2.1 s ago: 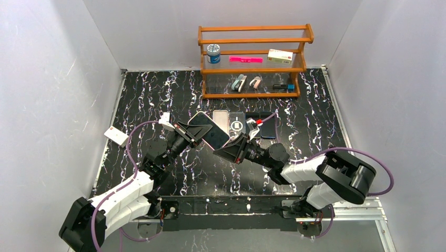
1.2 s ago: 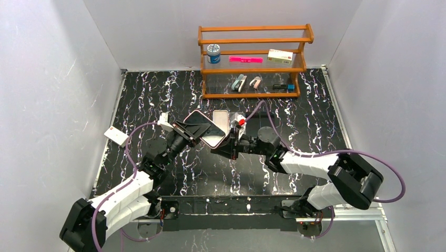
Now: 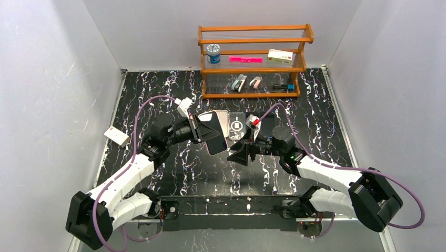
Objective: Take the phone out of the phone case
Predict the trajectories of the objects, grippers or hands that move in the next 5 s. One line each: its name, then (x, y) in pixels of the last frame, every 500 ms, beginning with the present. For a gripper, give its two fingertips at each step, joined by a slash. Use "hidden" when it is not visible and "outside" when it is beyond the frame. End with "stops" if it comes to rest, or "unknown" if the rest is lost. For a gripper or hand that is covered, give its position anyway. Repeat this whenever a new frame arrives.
robot's right gripper: (227, 158)/(230, 148) (224, 158)/(224, 151) (223, 159)/(222, 157) (221, 156)/(220, 154) (220, 153)/(220, 150) (224, 153)/(228, 145) (224, 148)/(226, 144) (223, 147)/(223, 143) (225, 145)/(226, 142) stops

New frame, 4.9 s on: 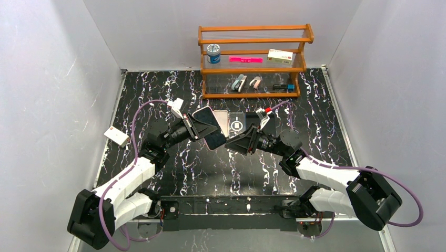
black phone: (210, 128) (210, 129) (210, 129) (210, 128) (210, 129) (210, 129) (216, 129) (217, 129) (217, 128) (222, 124) (223, 123)
pink phone case: (210, 128) (210, 129) (210, 129) (210, 128) (210, 129) (210, 129) (216, 129) (217, 129) (216, 128) (221, 124) (223, 123)
robot's left gripper: (217, 128)/(217, 128) (217, 128)/(218, 128) (217, 128)/(218, 128) (217, 128)/(218, 128) (217, 129)/(217, 128) (218, 129)/(218, 129) (224, 130)/(224, 130) (226, 131)/(226, 131) (215, 134)/(220, 136) (212, 142)/(218, 144) (215, 143)/(221, 144)

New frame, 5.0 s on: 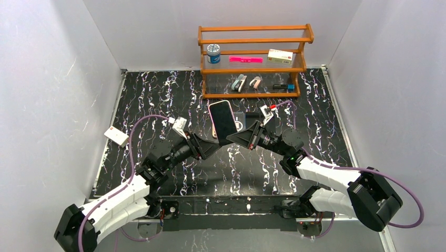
black phone: (223, 123) (223, 124) (228, 123) (251, 117) (288, 115) (286, 123) (282, 124) stops
pink phone case: (223, 123) (223, 124) (219, 122) (203, 117) (201, 118) (202, 121) stops
robot's left gripper: (215, 143)/(221, 144) (221, 138)/(224, 139) (221, 135)/(222, 135) (200, 129)/(201, 129) (197, 129)/(198, 129) (198, 131)/(199, 131) (199, 132)/(201, 132) (197, 132)/(211, 129) (191, 129)/(208, 127) (192, 127)/(209, 125) (190, 130)/(207, 130)
robot's right gripper: (226, 137)/(226, 137) (226, 138)/(226, 138) (227, 138)/(227, 138) (254, 126)/(254, 126) (289, 123)/(289, 124) (287, 133)/(287, 133) (283, 133)/(283, 133) (280, 132)/(287, 137) (282, 129)/(293, 135) (276, 123)/(290, 128) (278, 120)/(293, 125)

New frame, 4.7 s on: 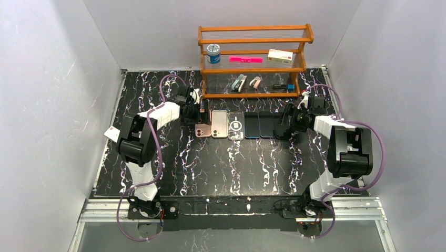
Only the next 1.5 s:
robot's left gripper: (194, 126)/(211, 125) (179, 125)/(198, 125) (138, 128)/(160, 123) (125, 141)/(147, 134)
robot's right gripper: (276, 123)/(289, 127) (287, 110)/(303, 115) (306, 119)/(327, 123) (307, 128)/(328, 133)

